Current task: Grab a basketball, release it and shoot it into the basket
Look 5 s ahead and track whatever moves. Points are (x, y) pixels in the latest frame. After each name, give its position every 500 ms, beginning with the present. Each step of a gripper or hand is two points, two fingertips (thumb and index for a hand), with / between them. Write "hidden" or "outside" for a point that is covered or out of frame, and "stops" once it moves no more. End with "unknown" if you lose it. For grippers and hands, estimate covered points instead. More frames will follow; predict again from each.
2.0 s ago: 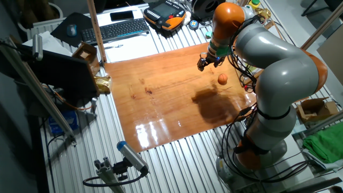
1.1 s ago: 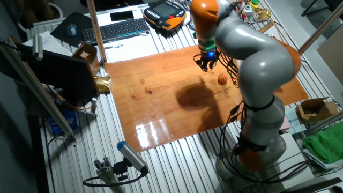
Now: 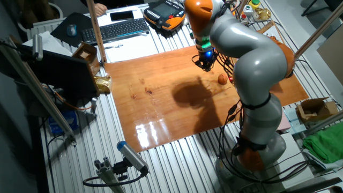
gripper: (207, 70)/(207, 70) (208, 69)/(208, 69) (208, 68)/(208, 68) (209, 68)/(209, 68) (209, 68)/(213, 66) (211, 70)/(219, 66) (212, 74)/(222, 69) (214, 76)/(224, 71) (215, 77)/(226, 72) stops

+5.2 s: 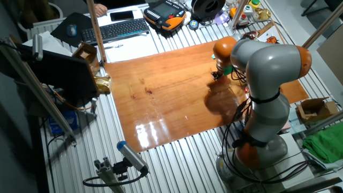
small orange basketball: (222, 79) (223, 79) (224, 78) (228, 77) (232, 75) (230, 75) (226, 76) stops

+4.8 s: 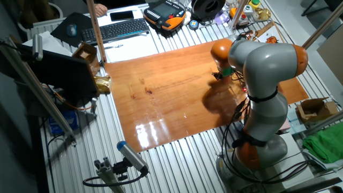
small orange basketball: (226, 79) (224, 75) (226, 68) (230, 64) (235, 62) (232, 63) (232, 62) (236, 60) (244, 56) (254, 51) (260, 47)
gripper: (221, 78)/(228, 75) (220, 75)/(226, 72) (220, 70)/(227, 67) (224, 66)/(232, 63) (228, 63)/(236, 60) (227, 63)/(235, 60) (227, 63)/(235, 60) (229, 62)/(237, 59) (238, 57)/(246, 54) (249, 50)/(258, 47) (255, 47)/(263, 43)

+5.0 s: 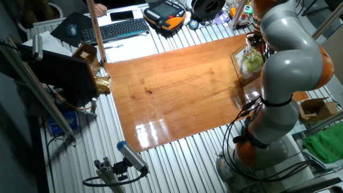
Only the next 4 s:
small orange basketball: (260, 47) (261, 45) (260, 44) (259, 43) (259, 43) (237, 67) (154, 73) (135, 74) (116, 75)
human hand: (107, 9)/(105, 13) (107, 9)/(105, 13) (107, 9)/(105, 13) (107, 9)/(105, 13) (107, 9)/(105, 13) (107, 9)/(105, 13) (116, 21)/(114, 29) (124, 23)/(122, 30) (131, 24)/(130, 30)
gripper: (255, 47)/(263, 43) (256, 45)/(263, 41) (256, 44)/(263, 39) (255, 44)/(262, 39) (255, 44)/(263, 39) (253, 44)/(264, 38) (252, 43)/(258, 39) (249, 44)/(249, 44) (247, 45)/(247, 45)

